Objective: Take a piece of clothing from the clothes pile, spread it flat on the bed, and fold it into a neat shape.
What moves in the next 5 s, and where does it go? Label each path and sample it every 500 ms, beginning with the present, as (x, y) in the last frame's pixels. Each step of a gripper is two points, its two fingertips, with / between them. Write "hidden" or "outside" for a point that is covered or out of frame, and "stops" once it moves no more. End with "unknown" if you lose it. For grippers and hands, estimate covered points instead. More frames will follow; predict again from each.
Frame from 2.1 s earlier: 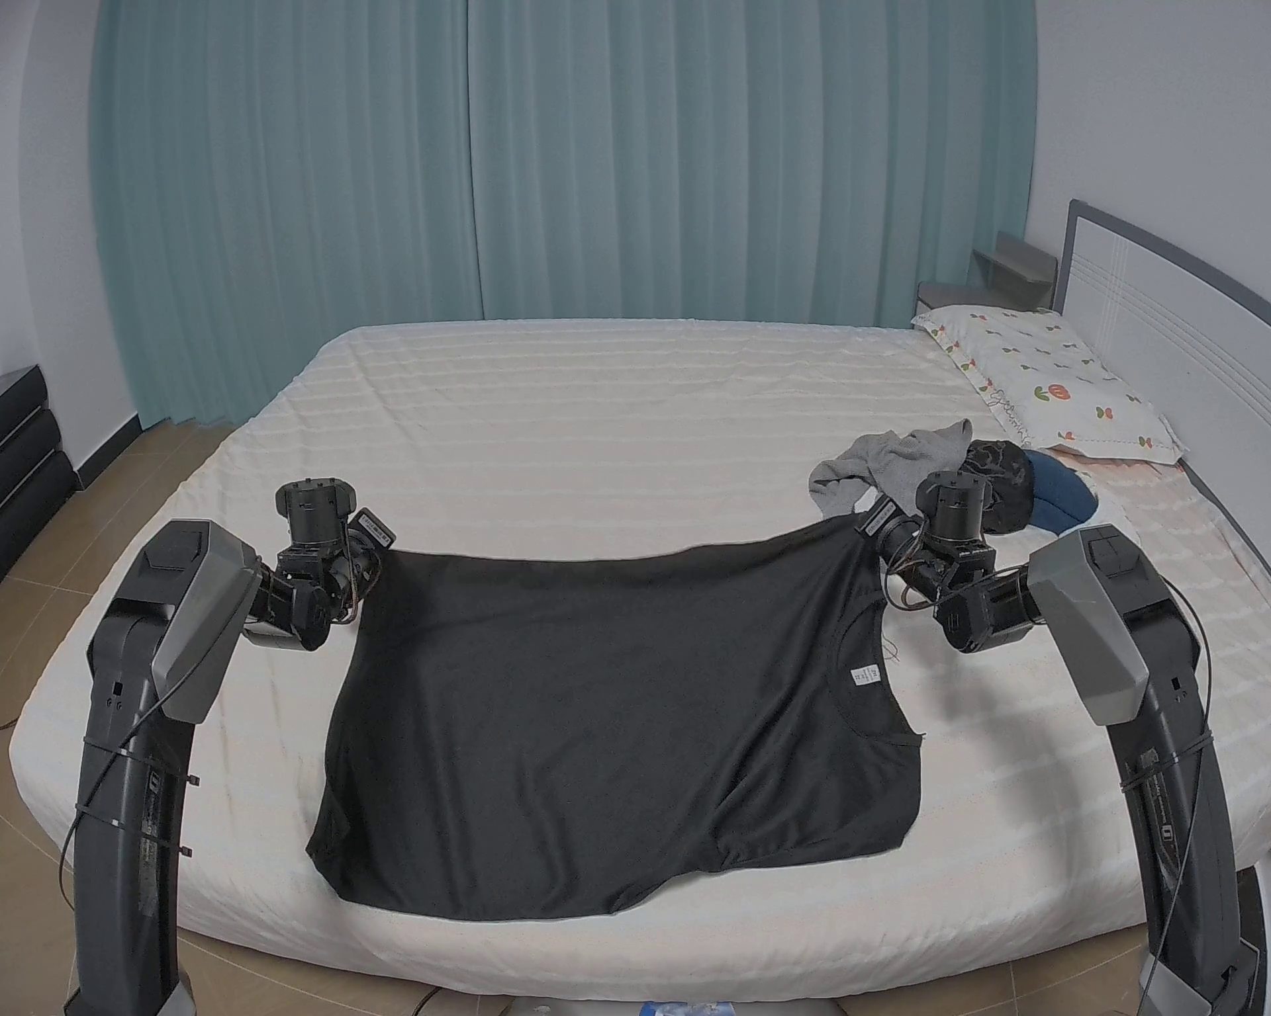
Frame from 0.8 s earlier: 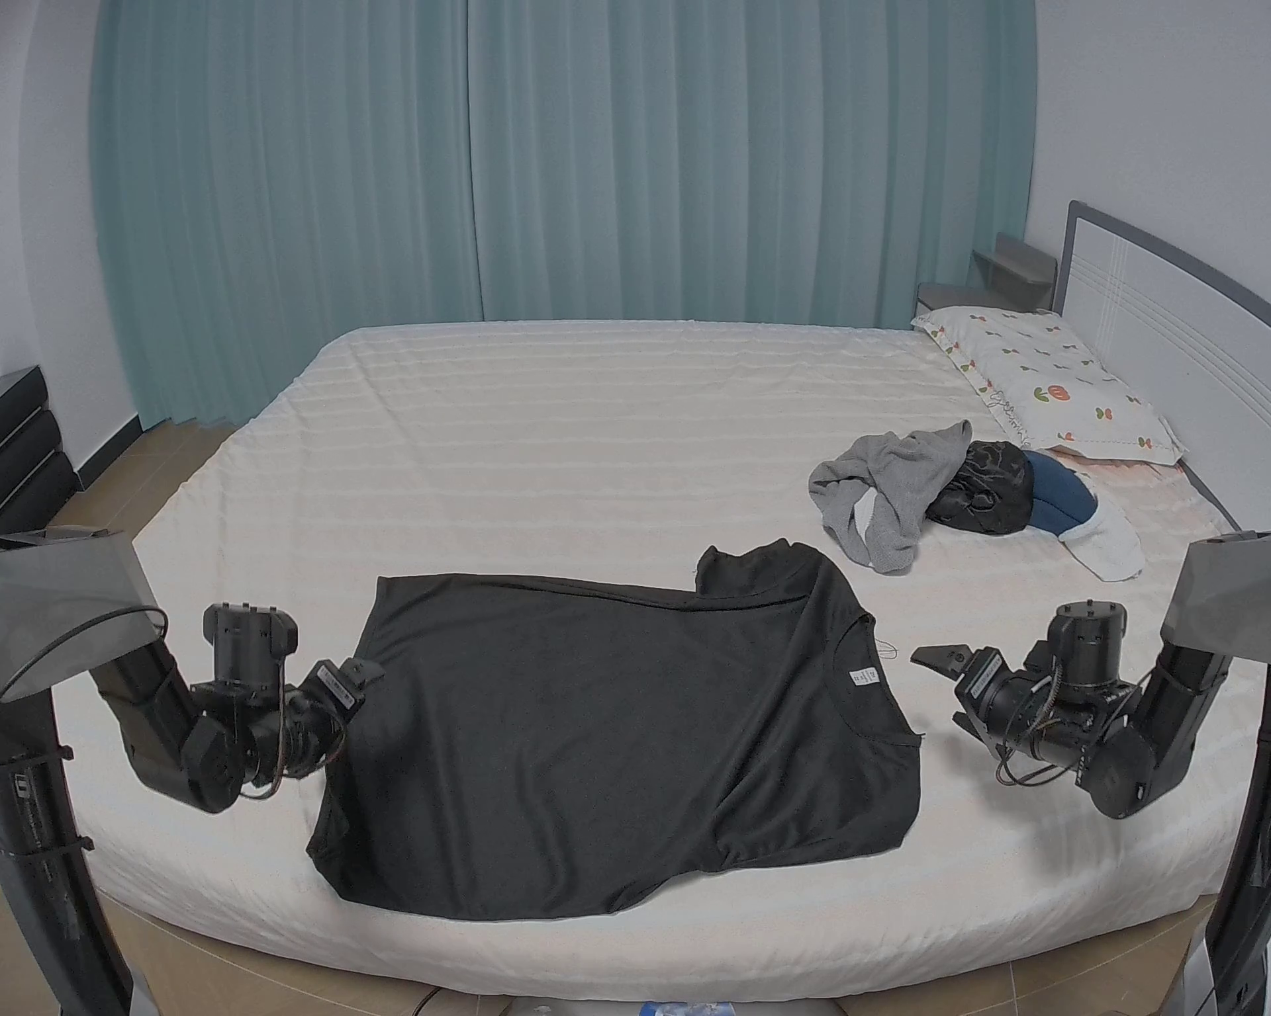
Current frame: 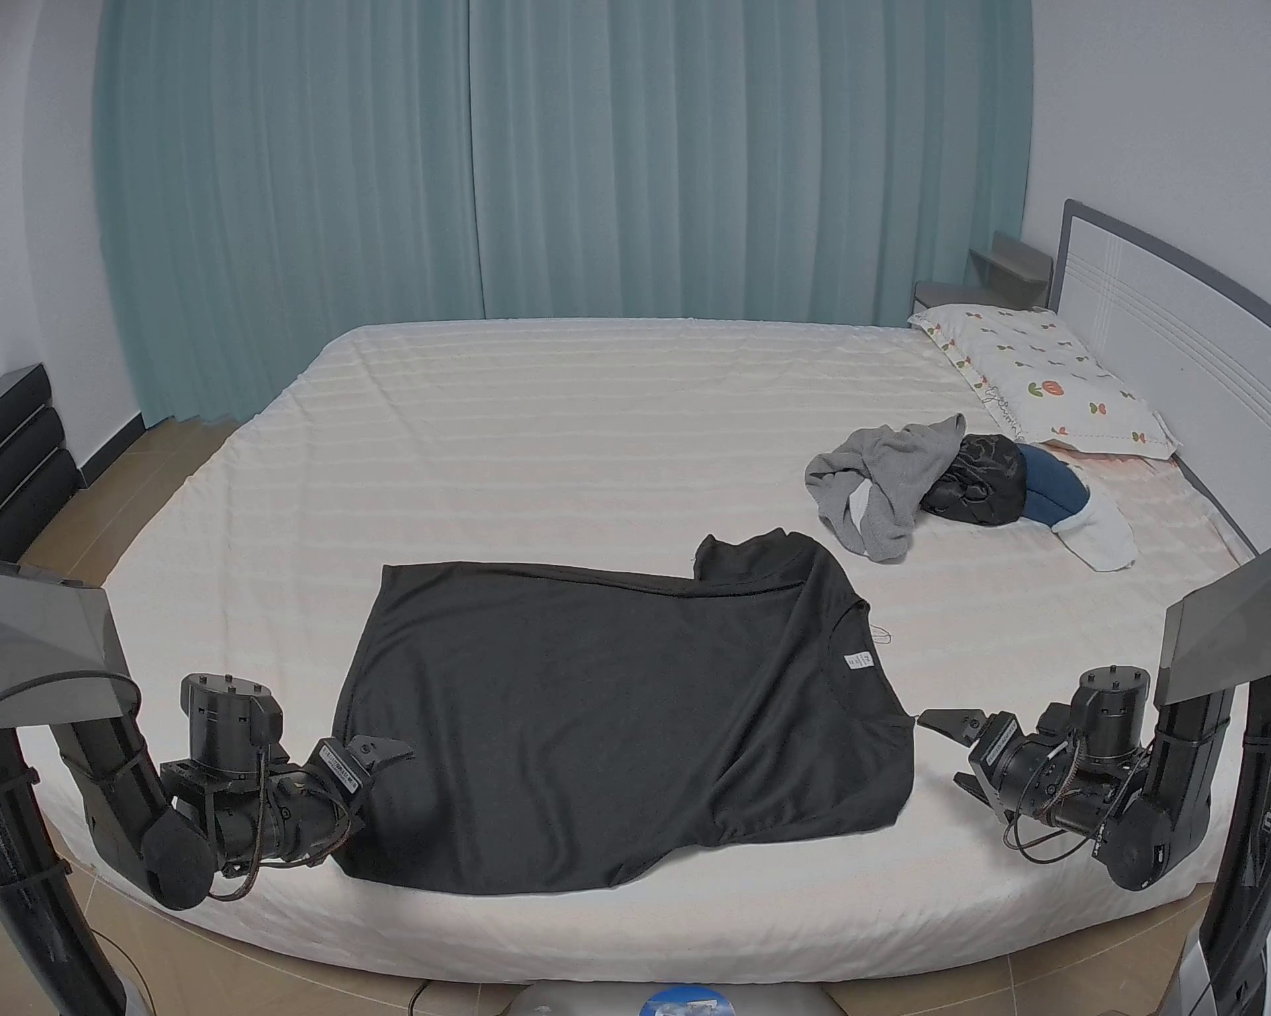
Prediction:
black T-shirt: (620, 712) (620, 681) (620, 681) (620, 681) (620, 679) (620, 677) (620, 673) (620, 653) (621, 637) stops
robot's left gripper: (361, 820)/(408, 753) (339, 818)/(392, 756) (335, 817)/(391, 762) (339, 809)/(355, 794) (330, 783)/(333, 780) (323, 769)/(326, 766) (316, 753)/(319, 750) (307, 736)/(309, 732) stops
robot's right gripper: (926, 709)/(959, 768) (924, 711)/(958, 770) (924, 711)/(957, 769) (923, 710)/(957, 768) (894, 722)/(936, 770) (862, 729)/(909, 772) (876, 704)/(879, 706) (866, 623)/(868, 626) (853, 549)/(856, 552) (820, 554)/(852, 588) (826, 574)/(871, 623)

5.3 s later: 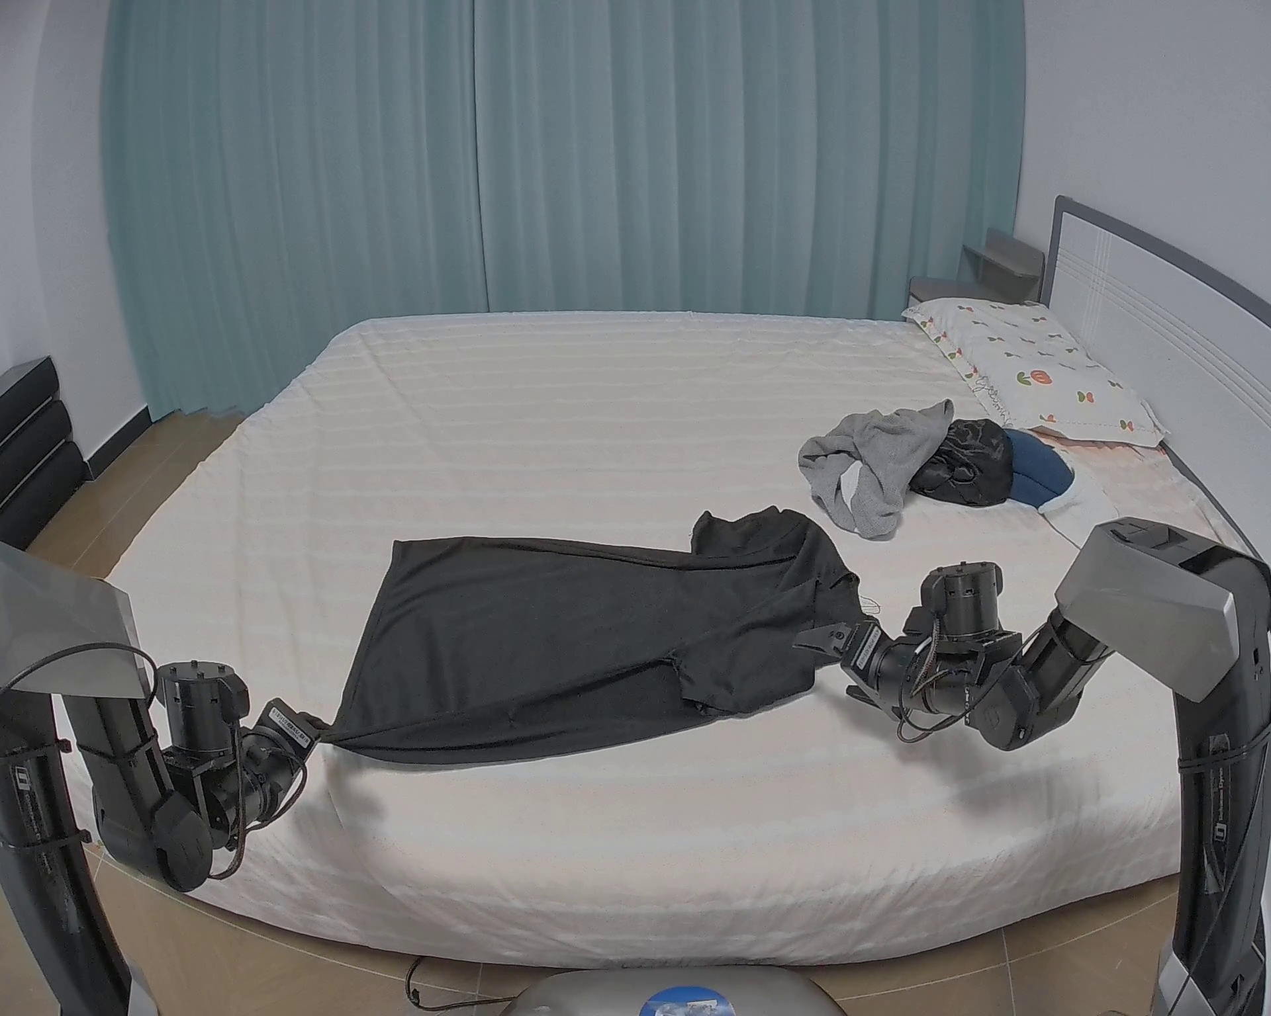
black T-shirt: (612, 635) (612, 635) (612, 637) (621, 657) (633, 681) (645, 706) stops
robot's left gripper: (305, 736)/(307, 732) (305, 736)/(308, 732) (304, 735)/(307, 731) (304, 744)/(306, 741) (318, 793)/(321, 791) (318, 825)/(322, 823) (286, 838)/(358, 806) (291, 821)/(355, 778) stops
robot's right gripper: (803, 631)/(852, 679) (770, 639)/(820, 684) (801, 675)/(804, 677) (858, 705)/(862, 707) (924, 789)/(928, 791) (947, 877)/(950, 878) (907, 856)/(974, 871) (894, 800)/(952, 819) (893, 790)/(948, 810) (899, 784)/(930, 797) (938, 810)/(941, 811)

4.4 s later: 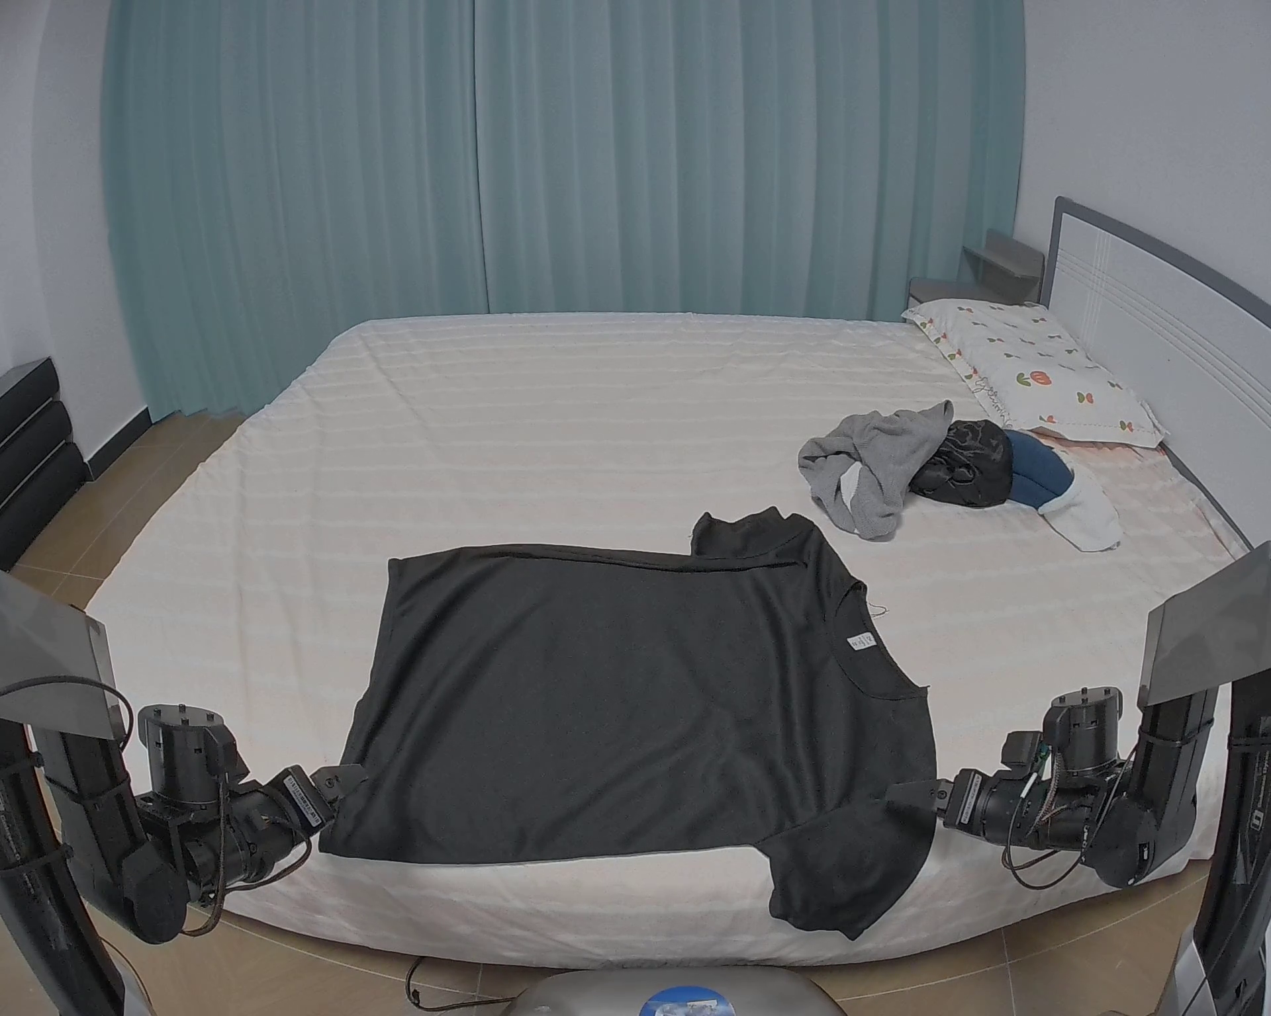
black T-shirt: (647, 712) (647, 712) (650, 714) (653, 716) (653, 716) (674, 716) (686, 740) (689, 773) stops
robot's left gripper: (298, 819)/(360, 774) (297, 820)/(360, 776) (295, 822)/(359, 781) (294, 823)/(359, 783) (293, 813)/(357, 771) (289, 810)/(352, 767) (292, 803)/(354, 759) (296, 791)/(352, 738) (316, 718)/(367, 658) (375, 624)/(421, 567) (376, 617)/(423, 566)
robot's right gripper: (892, 783)/(940, 802) (933, 807)/(935, 808) (959, 823)/(962, 824) (964, 844)/(967, 845) (947, 787)/(999, 813) (952, 769)/(1001, 800) (963, 750)/(1009, 785) (961, 749)/(1007, 784) (958, 746)/(1002, 785) (950, 750)/(993, 791) (936, 759)/(980, 799)

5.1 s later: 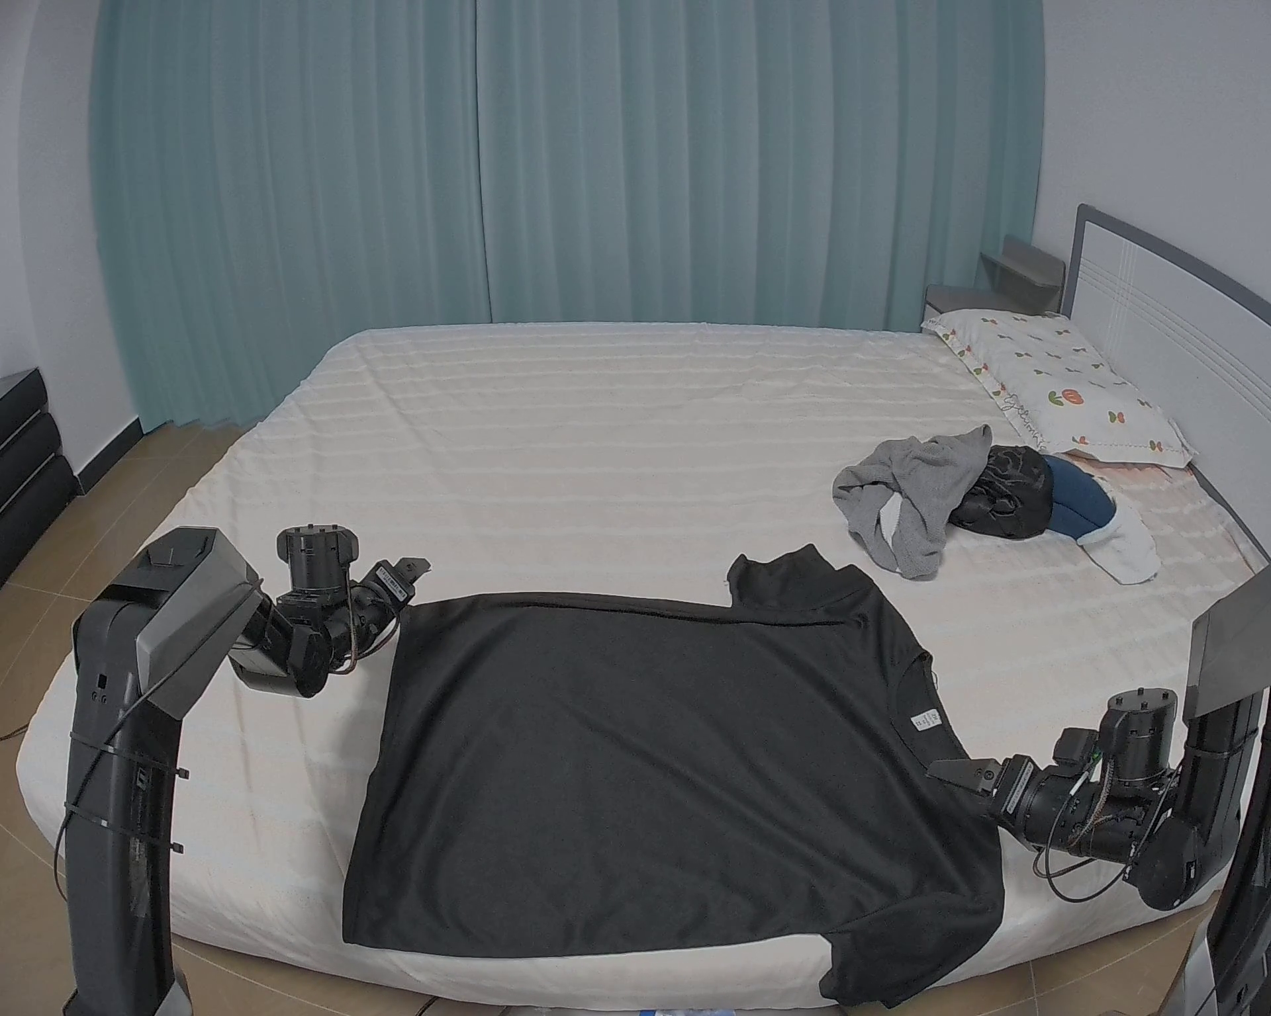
robot's left gripper: (380, 618)/(426, 567) (407, 604)/(418, 592) (403, 583)/(405, 580) (399, 589)/(401, 586) (397, 599)/(400, 596) (397, 602)/(399, 599) (386, 575)/(389, 572) (366, 545)/(368, 543) (376, 558)/(378, 555) (386, 598)/(434, 551) (418, 610)/(467, 565)
robot's right gripper: (935, 760)/(980, 800) (936, 754)/(981, 794) (924, 668)/(968, 709) (885, 584)/(934, 623) (856, 565)/(906, 601) (859, 578)/(891, 600) (894, 567)/(897, 569) (908, 530)/(910, 532) (905, 539)/(907, 541) (901, 558)/(904, 561) (895, 565)/(898, 567)

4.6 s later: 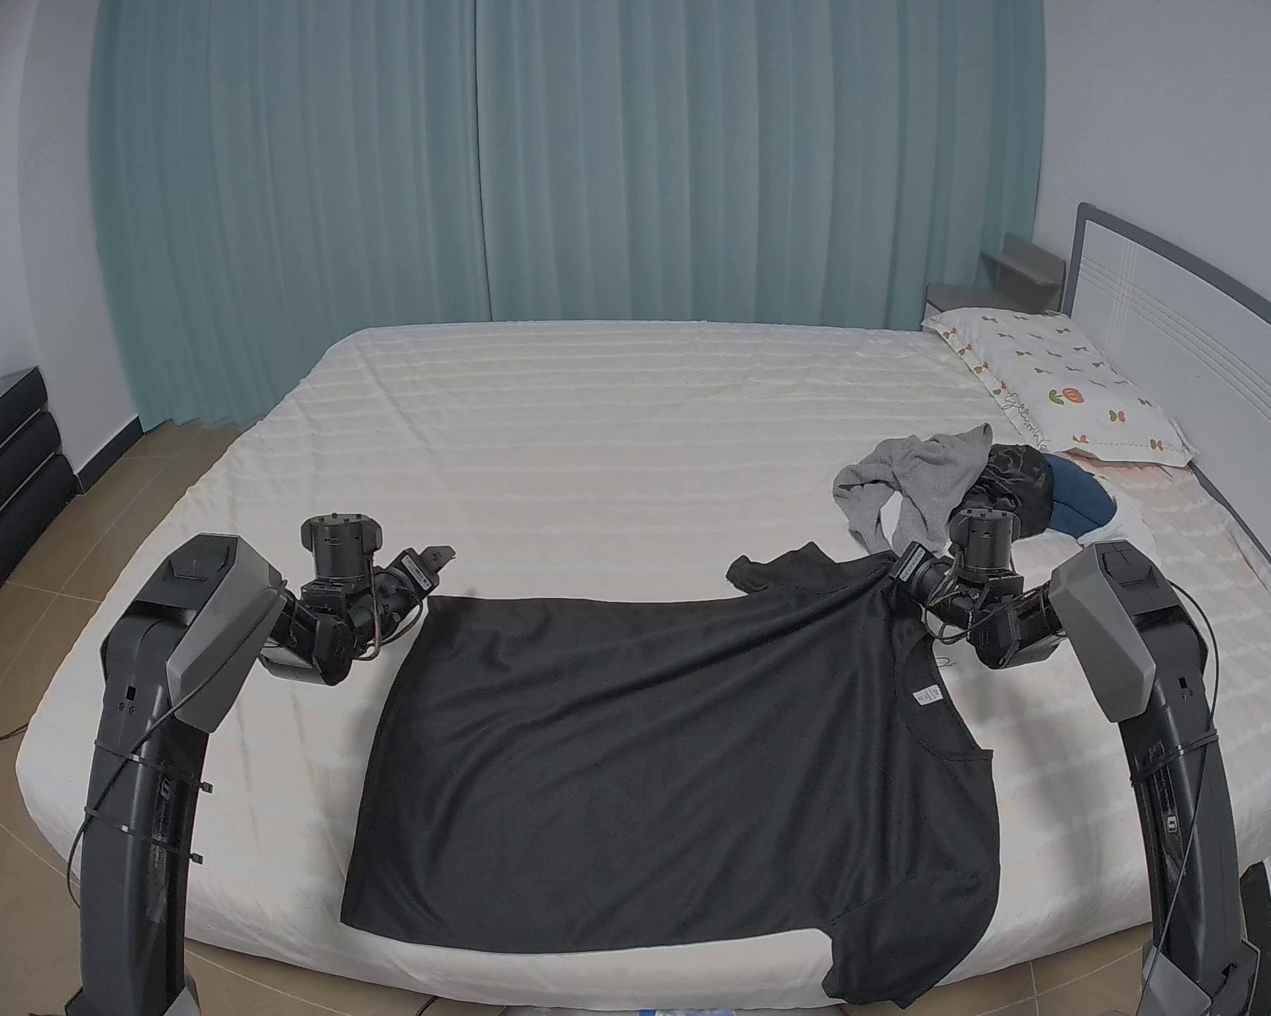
black T-shirt: (695, 774) (692, 761) (690, 749) (687, 736) (682, 743) (682, 751) (683, 754) (683, 754) (683, 735) (681, 709) (667, 702)
robot's left gripper: (399, 602)/(447, 555) (420, 615)/(466, 573) (423, 586)/(426, 583) (382, 545)/(385, 542) (390, 550)/(393, 547) (371, 590)/(415, 540) (347, 604)/(394, 550) (329, 691)/(379, 632) (352, 768)/(400, 701) (355, 791)/(401, 724) (358, 799)/(403, 732)
robot's right gripper: (901, 560)/(903, 562) (895, 564)/(898, 567) (896, 559)/(899, 561) (903, 506)/(905, 508) (890, 536)/(893, 538) (869, 530)/(917, 564) (908, 563)/(957, 605) (938, 660)/(987, 713) (962, 729)/(1004, 781) (958, 752)/(1001, 802) (956, 753)/(999, 802)

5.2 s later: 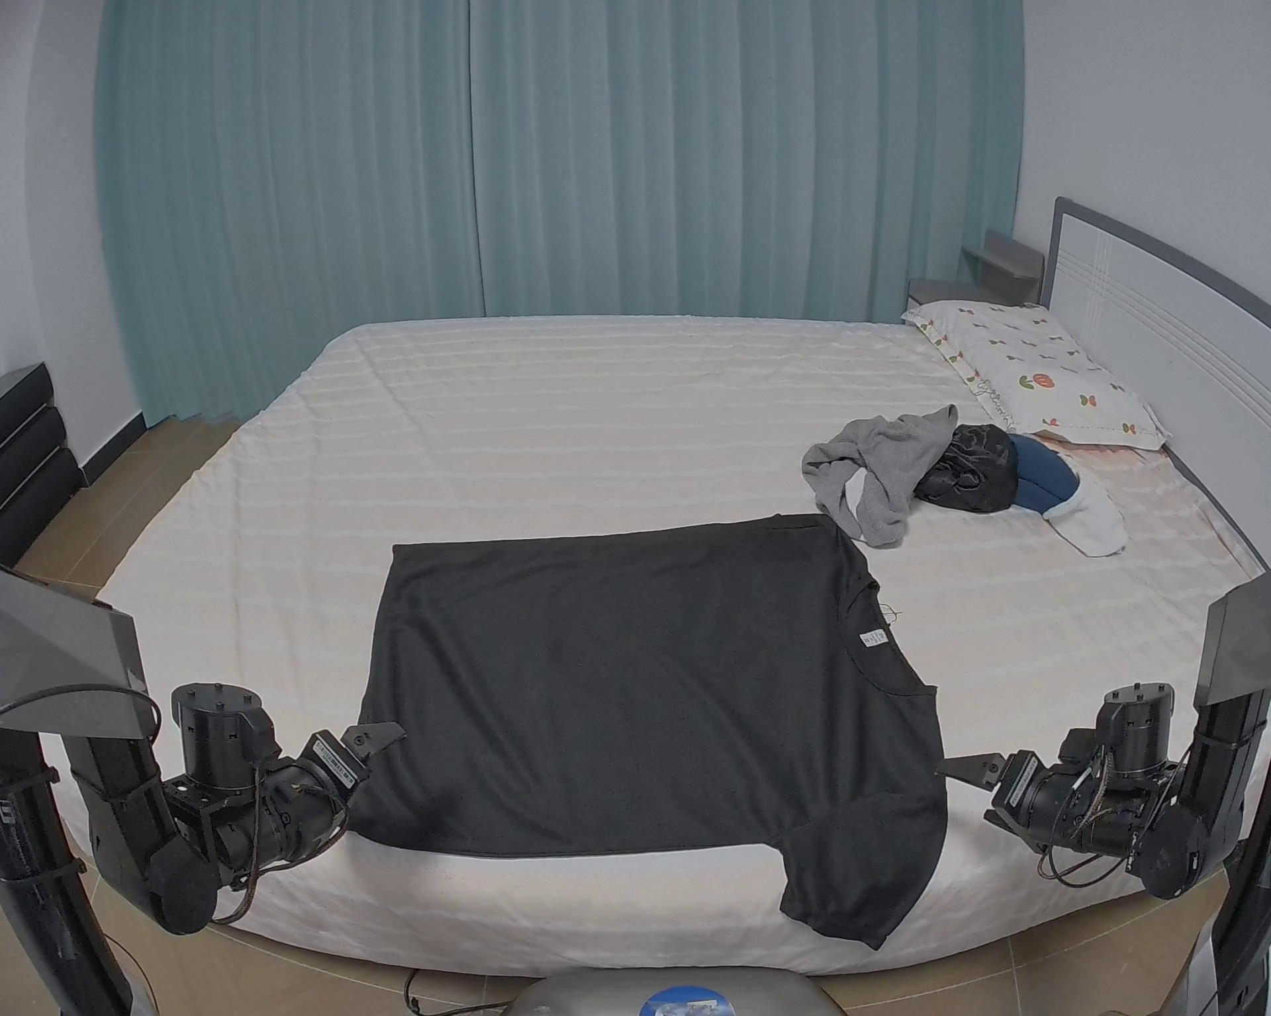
robot's left gripper: (350, 798)/(396, 732) (320, 806)/(368, 745) (323, 806)/(374, 763) (328, 814)/(381, 776) (325, 819)/(379, 783) (344, 814)/(382, 791) (336, 816)/(339, 814) (325, 830)/(328, 829) stops
robot's right gripper: (944, 758)/(988, 805) (935, 777)/(981, 821) (934, 783)/(980, 827) (933, 786)/(979, 830) (932, 787)/(979, 831) (933, 787)/(979, 831) (933, 788)/(980, 832) (934, 779)/(980, 821) (911, 769)/(957, 809) (931, 748)/(933, 750) (930, 712)/(942, 724)

